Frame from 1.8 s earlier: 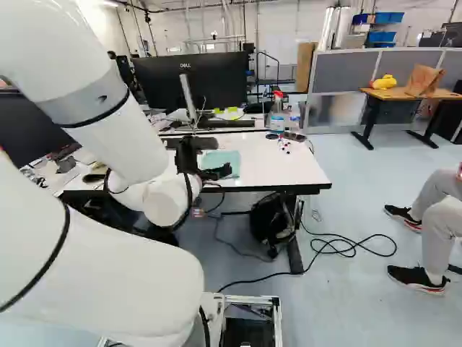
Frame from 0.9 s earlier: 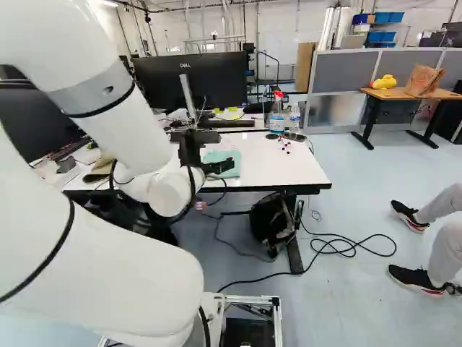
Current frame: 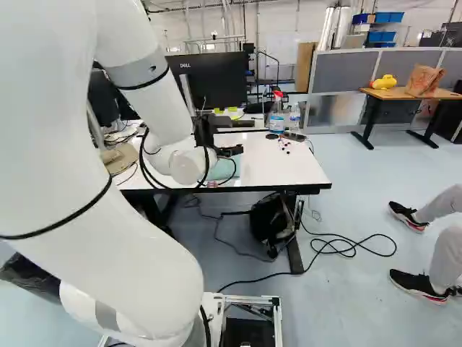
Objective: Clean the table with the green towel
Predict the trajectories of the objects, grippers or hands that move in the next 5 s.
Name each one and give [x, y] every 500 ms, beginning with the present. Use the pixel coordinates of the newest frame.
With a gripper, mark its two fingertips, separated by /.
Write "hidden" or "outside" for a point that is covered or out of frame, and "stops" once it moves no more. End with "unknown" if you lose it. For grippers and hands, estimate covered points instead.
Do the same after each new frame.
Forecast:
green towel: [220, 164] [220, 164] [220, 164] [221, 164] [223, 164] [223, 163] [223, 161] [225, 156] [225, 151] [226, 146] [225, 142]
robot's right gripper: [212, 147]/[241, 148] [216, 155]/[243, 157] [217, 163]/[244, 167] [221, 165]/[242, 168] [230, 166]/[233, 167] [230, 162]/[233, 163] [229, 155]/[233, 156] [229, 146]/[233, 146] [230, 141]/[233, 142] [230, 137]/[233, 137] [229, 133]/[232, 133]

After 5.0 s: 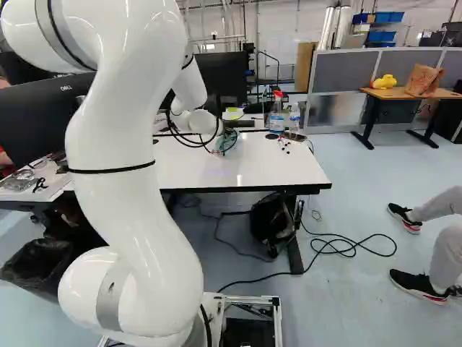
green towel: [225, 142] [225, 141] [226, 141] [228, 142] [228, 144] [229, 144] [228, 145] [228, 145] [229, 145] [233, 144] [235, 142]
robot's right gripper: [229, 133]/[232, 133] [229, 132]/[232, 132] [230, 135]/[233, 135] [232, 136]/[235, 137] [234, 139]/[236, 139] [234, 142]/[237, 142] [233, 145]/[236, 146] [233, 149]/[235, 149] [235, 148]/[238, 149] [242, 146]/[245, 146] [244, 142]/[246, 142]

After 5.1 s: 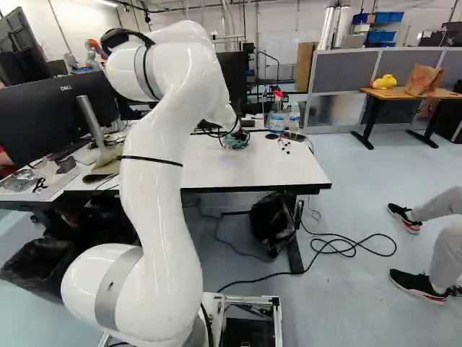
green towel: [235, 141] [232, 138] [225, 138] [218, 139] [212, 141] [209, 144] [206, 146] [211, 147] [219, 146] [227, 144] [230, 141]
robot's right gripper: [244, 141]/[246, 142] [239, 138]/[242, 139] [231, 138]/[234, 139] [223, 138]/[226, 139] [216, 140]/[219, 141] [212, 144]/[215, 144] [212, 148]/[215, 148] [220, 147]/[223, 148] [230, 147]/[232, 147] [237, 145]/[239, 146] [237, 141]/[240, 142]

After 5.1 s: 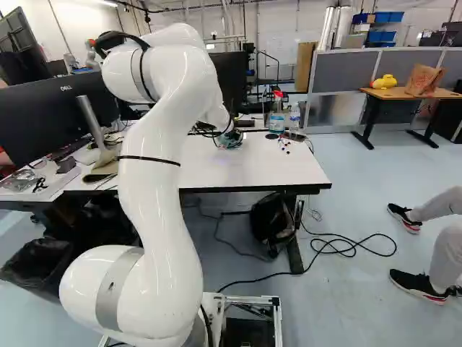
green towel: [230, 140] [225, 138] [217, 139] [209, 140] [204, 143] [205, 146] [212, 146] [220, 146] stops
robot's right gripper: [237, 140]/[240, 141] [231, 138]/[234, 139] [223, 139]/[225, 139] [215, 140]/[217, 141] [210, 143]/[213, 144] [212, 146]/[215, 147] [221, 146]/[223, 147] [229, 146]/[232, 147] [235, 145]/[238, 146] [227, 140]/[230, 141] [226, 142]/[229, 143]

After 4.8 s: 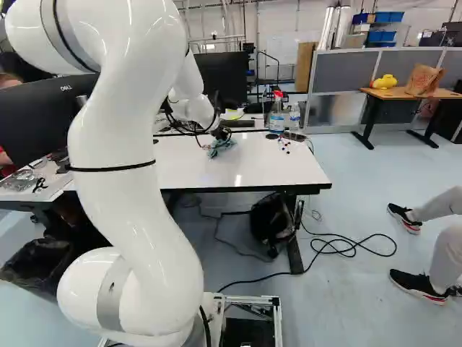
green towel: [222, 147] [224, 150] [229, 153] [233, 155] [232, 151] [224, 143] [215, 139] [207, 137] [205, 139] [203, 142] [202, 145]
robot's right gripper: [225, 141]/[228, 141] [229, 144]/[231, 145] [235, 148]/[238, 149] [238, 150]/[241, 151] [236, 144]/[239, 145] [228, 135]/[231, 136] [218, 132]/[221, 133] [210, 130]/[213, 131] [205, 127]/[208, 128] [204, 132]/[207, 133] [205, 138]/[208, 139]

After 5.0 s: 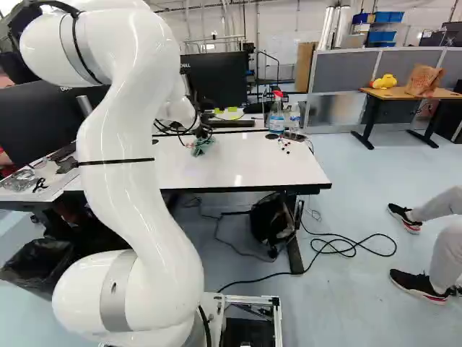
green towel: [202, 145] [201, 146] [201, 147] [200, 147] [200, 147] [200, 148] [202, 148] [207, 147] [214, 145] [213, 142] [213, 140]
robot's right gripper: [205, 138]/[208, 139] [206, 141]/[209, 142] [206, 142]/[208, 142] [205, 143]/[208, 144] [205, 145]/[208, 146] [205, 148]/[207, 148] [208, 149]/[210, 150] [216, 147]/[219, 148] [224, 144]/[227, 145] [227, 141]/[230, 141] [222, 139]/[224, 140]

